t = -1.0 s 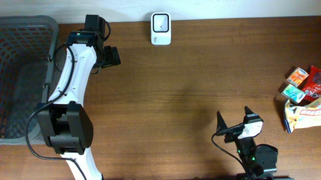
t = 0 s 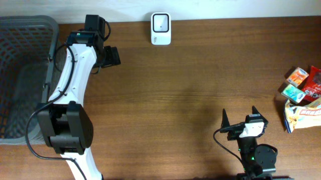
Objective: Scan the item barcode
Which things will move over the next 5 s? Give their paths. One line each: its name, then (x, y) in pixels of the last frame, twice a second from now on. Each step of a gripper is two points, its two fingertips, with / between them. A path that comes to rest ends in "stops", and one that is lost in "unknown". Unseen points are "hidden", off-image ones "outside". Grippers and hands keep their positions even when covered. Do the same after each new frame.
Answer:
robot's left gripper: (88, 65)/(112, 59) (88, 65)/(112, 59) (93, 51)/(119, 45) (93, 96)/(122, 99) (95, 112)/(121, 115) (77, 115)/(104, 113) (73, 116)/(101, 113) stops

